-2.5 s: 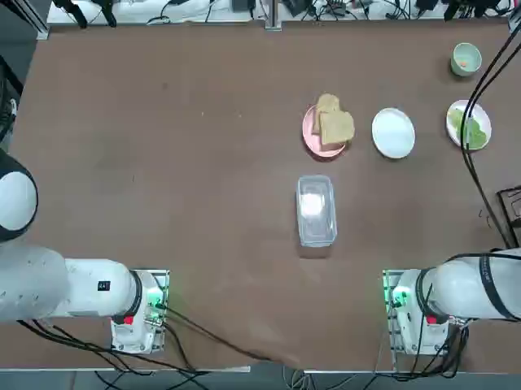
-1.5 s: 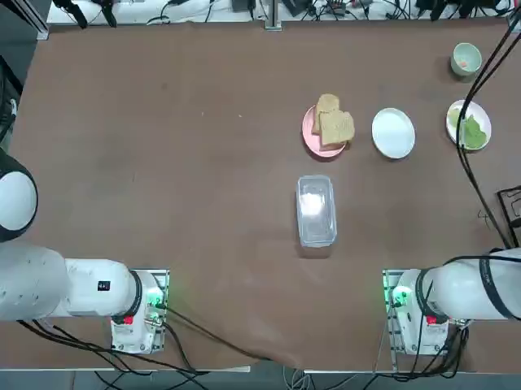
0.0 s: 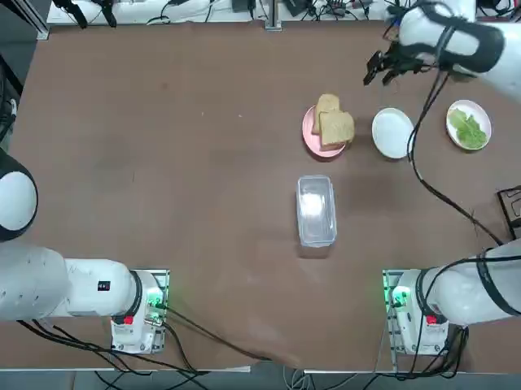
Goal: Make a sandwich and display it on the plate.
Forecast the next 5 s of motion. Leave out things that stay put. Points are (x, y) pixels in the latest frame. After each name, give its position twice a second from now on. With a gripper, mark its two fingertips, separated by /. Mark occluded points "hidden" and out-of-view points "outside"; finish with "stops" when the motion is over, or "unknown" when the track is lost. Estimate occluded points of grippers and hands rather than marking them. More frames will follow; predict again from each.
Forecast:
right gripper: (366, 84)/(384, 84) (354, 102)/(371, 103) (345, 117)/(361, 118) (344, 121)/(360, 121) (343, 124)/(359, 125) (340, 125)/(356, 126) (341, 125)/(354, 127) (342, 126)/(351, 127) stops

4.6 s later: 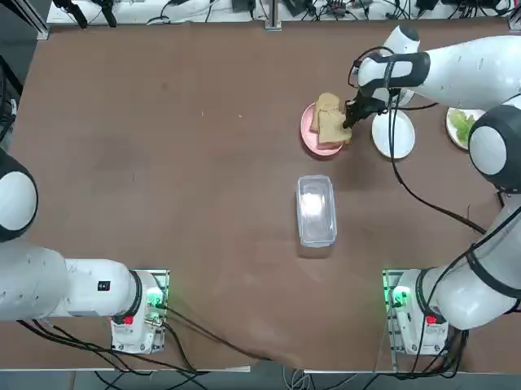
slice of bread: (335, 127) (334, 125) (334, 123) (337, 116) (352, 109) (369, 117) (387, 126) (396, 131) (396, 134) stops
right gripper: (344, 127)/(348, 128) (345, 122)/(349, 124) (345, 118)/(349, 119) (349, 111)/(353, 113) (365, 104)/(368, 106) (382, 111)/(385, 112) (399, 118)/(401, 119) (407, 122)/(410, 124) (408, 123)/(412, 124) (410, 116)/(417, 117) (420, 107)/(430, 105)

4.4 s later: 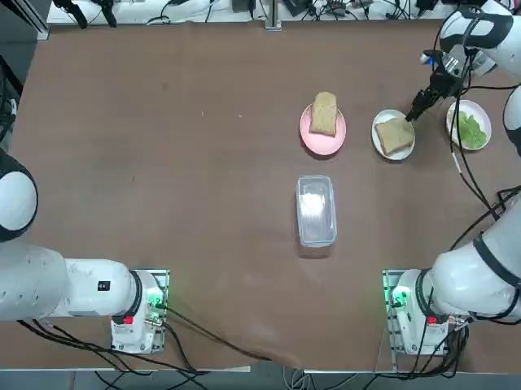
light green cup: (466, 59) (466, 59) (466, 59) (466, 59) (466, 59) (466, 59) (466, 59) (466, 59) (466, 59) (466, 54) (466, 42)
right gripper: (407, 119)/(414, 119) (417, 109)/(427, 108) (427, 100)/(440, 96) (437, 88)/(452, 82) (447, 72)/(461, 67) (453, 67)/(466, 60) (453, 71)/(465, 63) (453, 75)/(464, 67) (453, 76)/(463, 69) (453, 69)/(461, 64) (452, 57)/(460, 51)

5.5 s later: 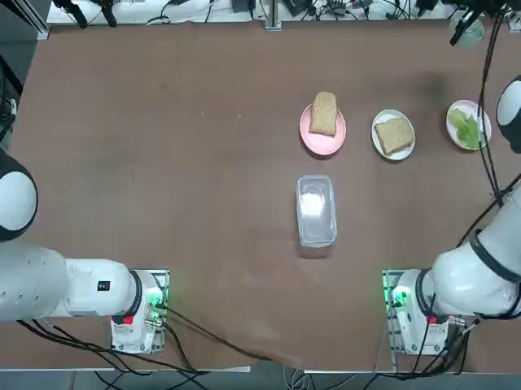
light green cup: (466, 31) (441, 57) (417, 96) (409, 107) (400, 118) (393, 126) (392, 124) (393, 120) (396, 118) stops
right gripper: (452, 44)/(458, 38) (427, 67)/(432, 63) (403, 97)/(409, 93) (397, 104)/(402, 100) (391, 110)/(396, 107) (386, 115)/(392, 112) (388, 110)/(394, 109) (392, 109)/(396, 109) (396, 106)/(401, 108) (398, 107)/(403, 110) (401, 107)/(405, 112)

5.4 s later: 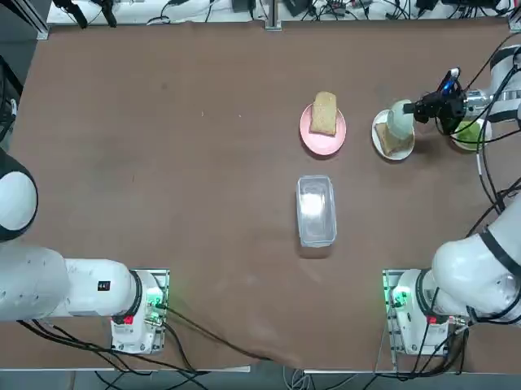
light green cup: (400, 119) (400, 121) (401, 121) (402, 119) (403, 117) (405, 110) (413, 99) (426, 85) (443, 70) (455, 64) (466, 61)
right gripper: (403, 108)/(406, 113) (404, 110)/(406, 115) (406, 109)/(408, 115) (408, 107)/(409, 114) (409, 106)/(410, 114) (411, 99)/(413, 106) (418, 88)/(420, 94) (425, 77)/(428, 81) (435, 70)/(440, 69) (443, 70)/(450, 66) (451, 71)/(458, 66)

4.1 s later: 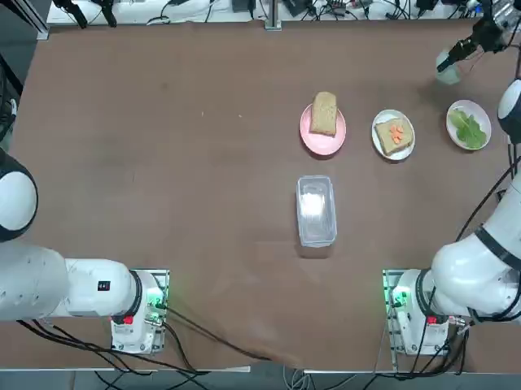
light green cup: (448, 67) (458, 63) (468, 60) stops
right gripper: (438, 69)/(444, 67) (445, 70)/(452, 66) (453, 71)/(460, 66) (451, 73)/(459, 67) (450, 73)/(459, 67) (452, 69)/(466, 61) (462, 59)/(476, 50) (459, 85)/(477, 80) (458, 107)/(477, 106) (458, 117)/(479, 123) (456, 123)/(477, 130)

